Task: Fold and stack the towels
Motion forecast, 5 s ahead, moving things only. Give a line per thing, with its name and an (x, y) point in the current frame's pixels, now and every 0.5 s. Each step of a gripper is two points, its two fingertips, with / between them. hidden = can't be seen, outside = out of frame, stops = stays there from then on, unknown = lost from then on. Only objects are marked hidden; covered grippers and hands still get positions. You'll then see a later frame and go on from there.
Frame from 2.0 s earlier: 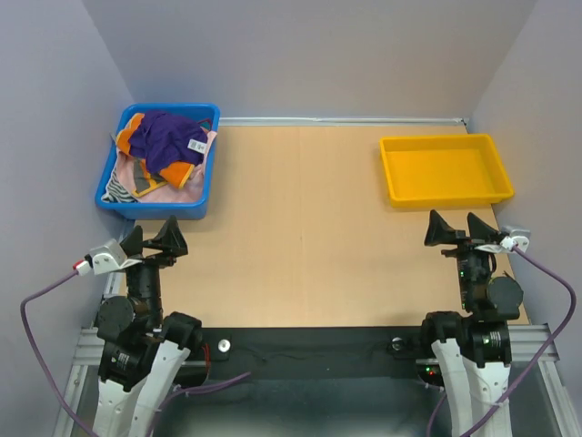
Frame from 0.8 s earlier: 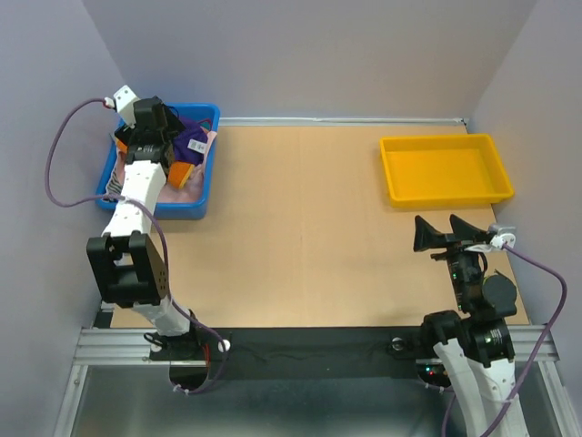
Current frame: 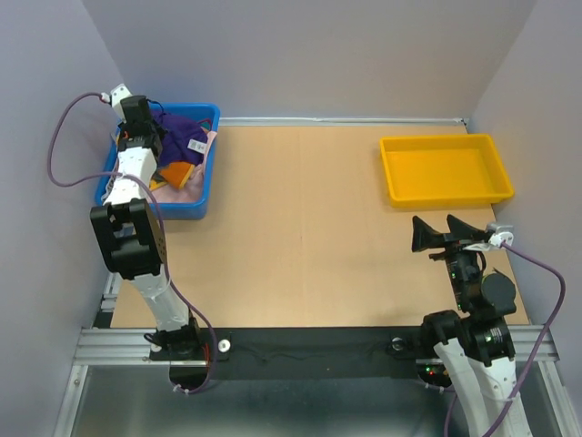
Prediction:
purple towel: (170, 139) (226, 87) (278, 147) (302, 227) (302, 227) (302, 227) (302, 227) (302, 227) (302, 227) (301, 227) (302, 222)
robot's left gripper: (151, 132)/(153, 131) (173, 59)/(176, 58) (265, 82)/(267, 81) (244, 242)/(267, 234) (273, 250)/(289, 245) (290, 261)/(304, 256) (289, 259)/(302, 254) (295, 259)/(295, 259) (290, 261)/(290, 261) (286, 260)/(286, 260) (279, 239)/(279, 239)
robot's right gripper: (414, 214)/(445, 212) (413, 214)/(444, 212) (393, 201)/(423, 197) (353, 222)/(377, 218) (349, 242)/(367, 241) (355, 251)/(370, 253) (354, 248)/(366, 252) (349, 249)/(360, 255) (345, 249)/(354, 255) (348, 254)/(351, 256) (358, 232)/(358, 232)

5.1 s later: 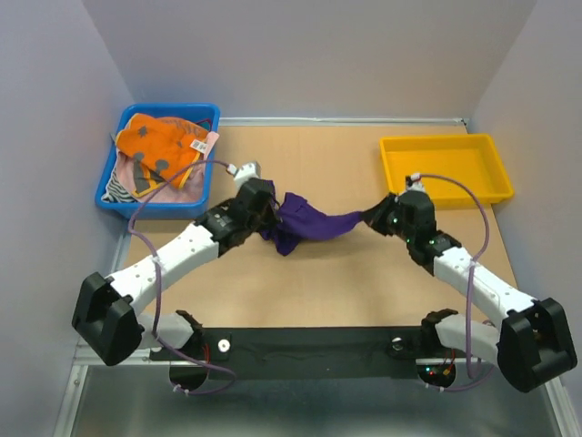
purple towel: (302, 221) (295, 184) (287, 147) (293, 146) (319, 199) (302, 202) (296, 183) (298, 196) (297, 197) (298, 198) (299, 204)
robot's left gripper: (275, 214)/(275, 214) (239, 94)/(239, 94) (214, 35)/(214, 35) (175, 98)/(175, 98) (217, 90)/(217, 90) (246, 115)/(246, 115) (245, 109)/(245, 109) (244, 157)/(244, 157) (243, 186)/(243, 186) (235, 171)/(235, 171) (244, 226)/(244, 226)
robot's right gripper: (362, 212)/(362, 212) (372, 110)/(372, 110) (396, 47)/(396, 47) (443, 76)/(443, 76) (409, 60)/(409, 60) (362, 108)/(362, 108) (355, 117)/(355, 117) (355, 160)/(355, 160) (355, 186)/(355, 186) (356, 170)/(356, 170) (357, 224)/(357, 224)

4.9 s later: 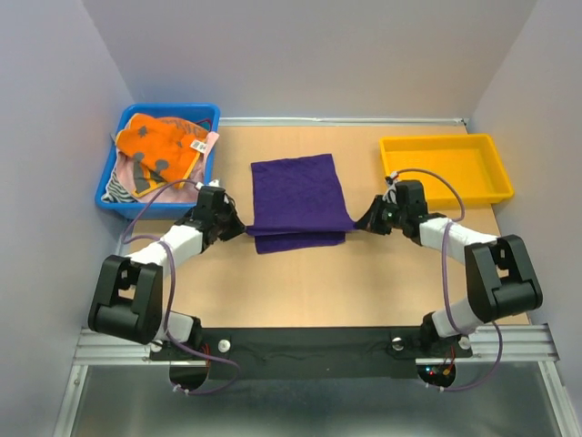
purple towel: (299, 203) (300, 206) (296, 161) (299, 166) (304, 160) (311, 159) (309, 161) (308, 163) (306, 190) (307, 229) (307, 242)
robot's left gripper: (244, 228)/(244, 228) (234, 171)/(234, 171) (192, 98)/(192, 98) (184, 84)/(184, 84) (184, 112)/(184, 112) (210, 54)/(210, 54) (223, 8)/(223, 8) (215, 69)/(215, 69) (233, 218)/(233, 218) (234, 251)/(234, 251) (239, 247)/(239, 247)
robot's right gripper: (356, 223)/(356, 223) (370, 169)/(370, 169) (424, 79)/(424, 79) (438, 55)/(438, 55) (467, 73)/(467, 73) (415, 36)/(415, 36) (381, 7)/(381, 7) (412, 51)/(412, 51) (389, 201)/(389, 201) (383, 252)/(383, 252) (385, 247)/(385, 247)

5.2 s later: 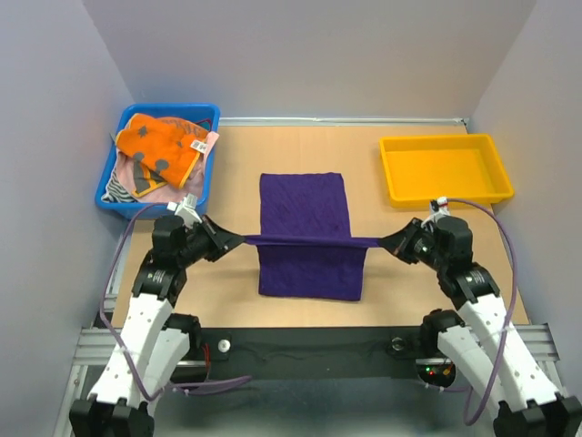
purple towel: (307, 241) (308, 236) (308, 230) (306, 222) (304, 219) (303, 218) (303, 218) (303, 218) (303, 218) (305, 229) (308, 243)
robot's left gripper: (241, 237)/(241, 237) (252, 207)/(252, 207) (251, 203)/(251, 203) (244, 179)/(244, 179) (246, 179)/(246, 179) (233, 166)/(255, 156) (245, 236)/(268, 230) (250, 254)/(267, 249) (258, 253)/(264, 251) (257, 252)/(257, 252) (251, 275)/(270, 269)
robot's right gripper: (381, 238)/(381, 238) (376, 214)/(376, 214) (372, 204)/(372, 204) (363, 173)/(363, 173) (357, 179)/(357, 180) (348, 161)/(368, 167) (340, 223)/(359, 223) (349, 255)/(364, 257) (346, 256)/(355, 257) (354, 260)/(354, 260) (357, 276)/(364, 277)

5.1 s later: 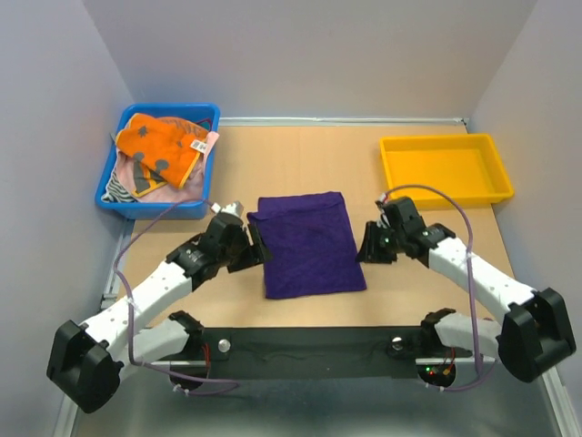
purple towel: (308, 246) (308, 246) (308, 246) (308, 246) (308, 246) (308, 246) (308, 246) (303, 228) (291, 179) (286, 150) (290, 153)
robot's left gripper: (250, 259)/(271, 253) (244, 189)/(266, 187) (244, 188)/(265, 189) (246, 194)/(267, 196) (248, 197)/(267, 198) (253, 197)/(265, 198) (257, 198)/(263, 199) (257, 196)/(257, 196) (248, 115)/(248, 115) (226, 97)/(226, 97) (189, 84)/(189, 84)
robot's right gripper: (355, 258)/(363, 259) (340, 193)/(349, 192) (338, 186)/(345, 186) (338, 190)/(344, 189) (341, 191)/(343, 191) (342, 192)/(342, 192) (342, 191)/(342, 191) (343, 189)/(343, 189) (351, 126)/(351, 126) (371, 93)/(371, 93) (412, 70)/(412, 70)

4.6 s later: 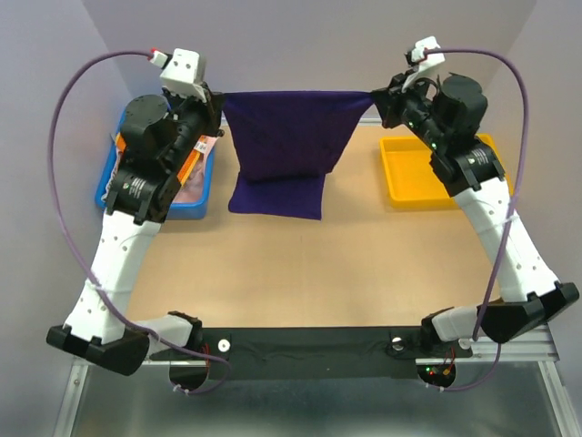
purple towel: (286, 148) (291, 154) (302, 197) (302, 190) (303, 183) (300, 177) (300, 178) (300, 176) (301, 182) (300, 188) (301, 189)
robot's left gripper: (222, 92)/(222, 92) (185, 91)/(185, 91) (176, 115)/(176, 115) (212, 66)/(212, 66) (239, 93)/(239, 93) (241, 89)/(241, 89) (250, 127)/(250, 127) (252, 112)/(252, 112) (252, 148)/(252, 148) (247, 171)/(247, 171) (248, 175)/(248, 175)
robot's right gripper: (376, 89)/(376, 89) (427, 69)/(427, 69) (451, 70)/(451, 70) (419, 44)/(419, 44) (353, 81)/(353, 81) (348, 90)/(348, 90) (346, 126)/(346, 126) (348, 112)/(348, 112) (355, 141)/(355, 141) (353, 157)/(353, 157) (354, 166)/(354, 166)

